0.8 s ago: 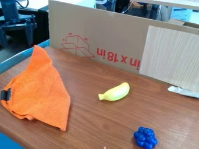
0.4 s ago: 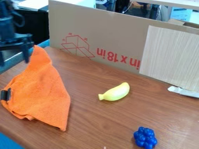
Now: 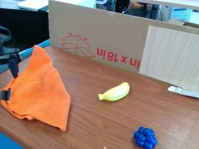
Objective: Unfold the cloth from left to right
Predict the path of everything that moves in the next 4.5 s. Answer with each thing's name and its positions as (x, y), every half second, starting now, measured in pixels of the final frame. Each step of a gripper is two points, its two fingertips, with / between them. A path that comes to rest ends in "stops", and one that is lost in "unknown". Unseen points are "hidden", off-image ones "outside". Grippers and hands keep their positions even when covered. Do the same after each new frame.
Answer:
orange cloth: (39, 92) (39, 92) (39, 92) (39, 92) (39, 92) (39, 92) (39, 92) (41, 90) (47, 89) (58, 91)
black robot gripper: (0, 82)/(15, 78) (0, 90)/(20, 86) (0, 97)/(23, 93) (2, 101)/(25, 98) (6, 104)/(22, 103) (10, 103)/(18, 103) (16, 91)/(22, 91) (38, 70)/(43, 70) (73, 60)/(78, 60) (93, 62)/(98, 62)

